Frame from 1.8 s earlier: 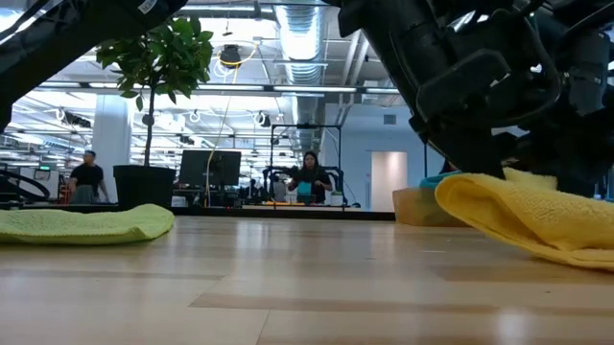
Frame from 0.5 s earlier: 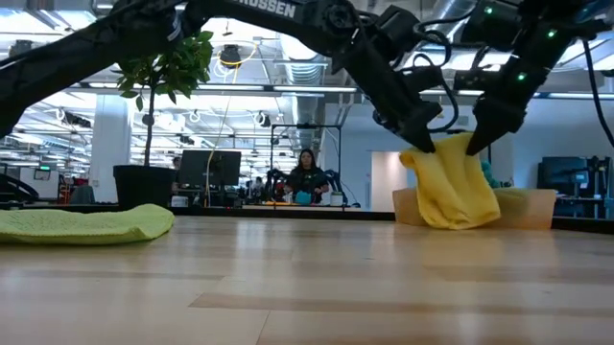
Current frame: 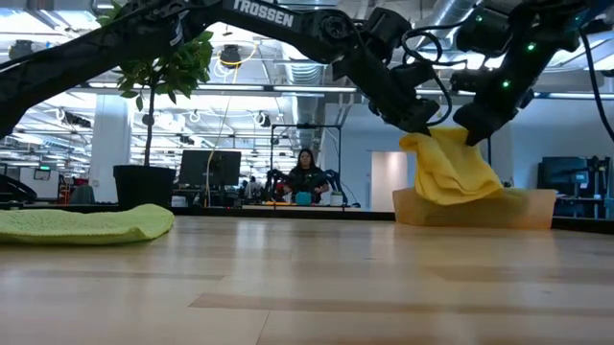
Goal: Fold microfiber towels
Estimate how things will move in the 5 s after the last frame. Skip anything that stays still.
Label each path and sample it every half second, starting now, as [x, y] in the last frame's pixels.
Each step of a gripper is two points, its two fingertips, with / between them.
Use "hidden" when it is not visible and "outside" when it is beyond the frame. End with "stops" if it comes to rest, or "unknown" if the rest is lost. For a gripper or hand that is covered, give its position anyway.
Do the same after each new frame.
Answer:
yellow microfiber towel: [453, 168] [455, 161] [446, 159] [443, 168] [442, 177] stops
robot's left gripper: [427, 137]/[427, 137] [438, 125]/[438, 125] [423, 121]/[423, 121] [416, 136]/[419, 137] [411, 135]/[421, 139] [379, 136]/[388, 137] [300, 138]/[308, 145] [234, 158]/[239, 170] [146, 182]/[155, 195] [117, 226]/[124, 243] [123, 235]/[127, 255]
robot's right gripper: [470, 145]/[471, 144] [465, 135]/[465, 134] [468, 133]/[469, 133] [468, 150]/[470, 147] [466, 152]/[475, 144] [443, 108]/[452, 105] [437, 82]/[437, 83] [445, 65]/[439, 69] stops

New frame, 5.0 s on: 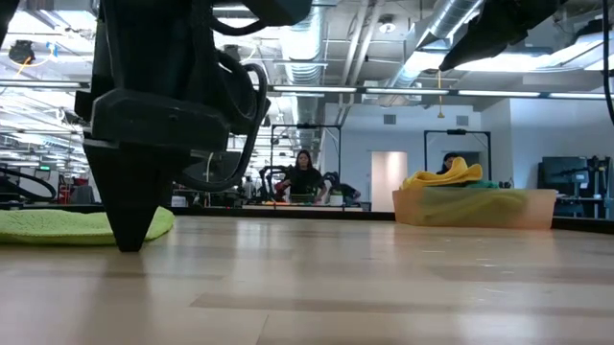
light green microfiber towel: [79, 226] [81, 228] [120, 221] [152, 187] [160, 173] [163, 164] [165, 155] [147, 143] [149, 143] [181, 162] [195, 174]
robot's left gripper: [123, 235]/[127, 255] [151, 252]/[151, 253] [232, 190]/[232, 190] [215, 91]/[215, 91] [217, 58]/[217, 58] [220, 59]/[220, 59] [222, 3]/[222, 3] outside outside outside outside
robot's right gripper: [446, 61]/[440, 68] [446, 61]/[441, 69] [451, 79]/[444, 82] [425, 119]/[405, 113] [370, 151]/[344, 135] [301, 188]/[280, 163] [274, 214]/[256, 187] [289, 234]/[273, 210] [299, 239]/[295, 235] [340, 201]/[339, 201] [351, 177]/[349, 177]

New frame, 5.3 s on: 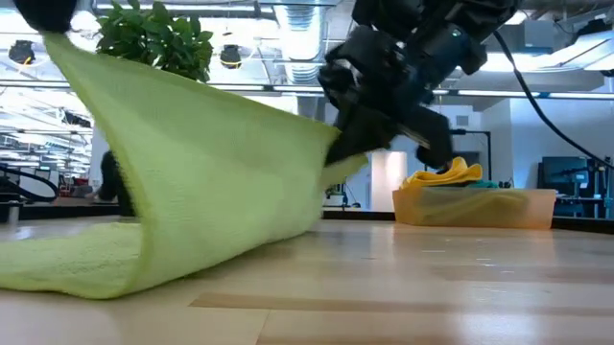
light green microfiber towel: [187, 177] [175, 189] [159, 209] [130, 201] [125, 202] [129, 209] [146, 223] stops
robot's left gripper: [29, 25]/[29, 25] [11, 56]/[11, 56] [43, 69]/[43, 69] outside outside outside [55, 133]/[82, 137] [198, 144]/[211, 153] [197, 146]/[207, 157] [193, 145]/[204, 156] [145, 174]/[154, 188]
robot's right gripper: [322, 165]/[321, 165] [302, 153]/[301, 152] [277, 166]/[276, 166] [236, 155]/[236, 155] [235, 150]/[235, 150] [236, 153]/[233, 146] [232, 147]/[224, 127] [234, 150]/[227, 131] [234, 152]/[227, 132] stops

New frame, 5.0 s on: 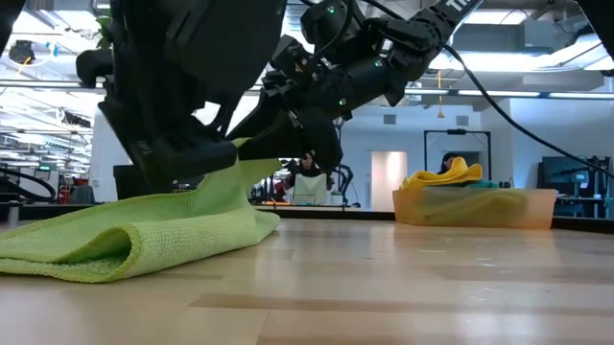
light green microfiber towel: [147, 226] [146, 227] [143, 230] [140, 233] [139, 235] [139, 235] [139, 235] [138, 235] [137, 234] [133, 232] [130, 230]
robot's left gripper: [145, 174]/[154, 188] [157, 144]/[165, 154] [220, 119]/[229, 124] [238, 166]/[244, 173] [197, 159]/[202, 168] [202, 148]/[209, 156] [241, 159]/[253, 163] [225, 183]/[236, 188] [214, 184]/[215, 185] [170, 174]/[170, 174] [158, 175]/[163, 182]
robot's right gripper: [236, 155]/[229, 137] [239, 158]/[232, 141] [239, 158]/[232, 141] [239, 159]/[232, 141] [240, 160]/[233, 143] [297, 119]/[286, 109] [390, 68]/[364, 64] [416, 41]/[384, 41] [416, 44]/[385, 44] [420, 47]/[388, 47] [421, 48]/[388, 48]

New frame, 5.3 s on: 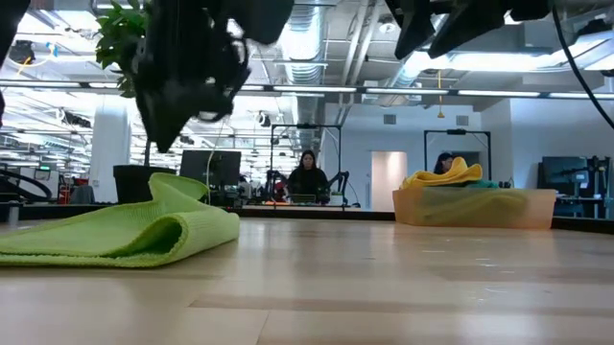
light green microfiber towel: [129, 229] [129, 229] [129, 229] [128, 229] [128, 230] [127, 231] [127, 231] [129, 229] [129, 230] [143, 211] [160, 197]
robot's left gripper: [152, 143]/[159, 153] [113, 133]/[106, 128] outside outside outside [0, 231]/outside outside [22, 234]/outside [5, 267]/outside [79, 209]/[79, 209] [160, 153]/[160, 153]
robot's right gripper: [431, 56]/[397, 56] [434, 58]/[399, 58] [442, 61]/[407, 64] stops

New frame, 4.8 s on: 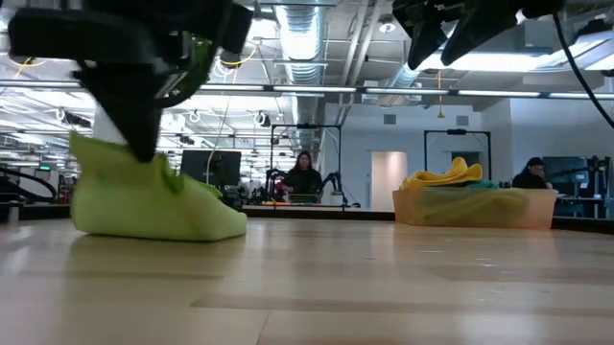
light green microfiber towel: [152, 199] [174, 195] [184, 194] [180, 200] [174, 213] [174, 216] [174, 216] [174, 216] [172, 217] [173, 218] [192, 217]
robot's left gripper: [140, 163]/[140, 163] [185, 157]/[185, 157] [201, 165]/[201, 165] [176, 174]/[176, 174] [182, 178]/[184, 186] [179, 179]/[181, 189] [213, 194]/[219, 205] [215, 196]/[222, 206] [207, 212]/[213, 224] [202, 235]/[206, 244] [234, 230]/[234, 230]
robot's right gripper: [444, 63]/[410, 67] [444, 63]/[410, 67] [446, 65]/[411, 67] [449, 66]/[414, 69] [449, 67]/[414, 69] [453, 69]/[416, 71] [453, 69]/[416, 71] [454, 70]/[418, 72] [456, 71]/[419, 73] [456, 70]/[419, 73] [464, 85]/[426, 86]

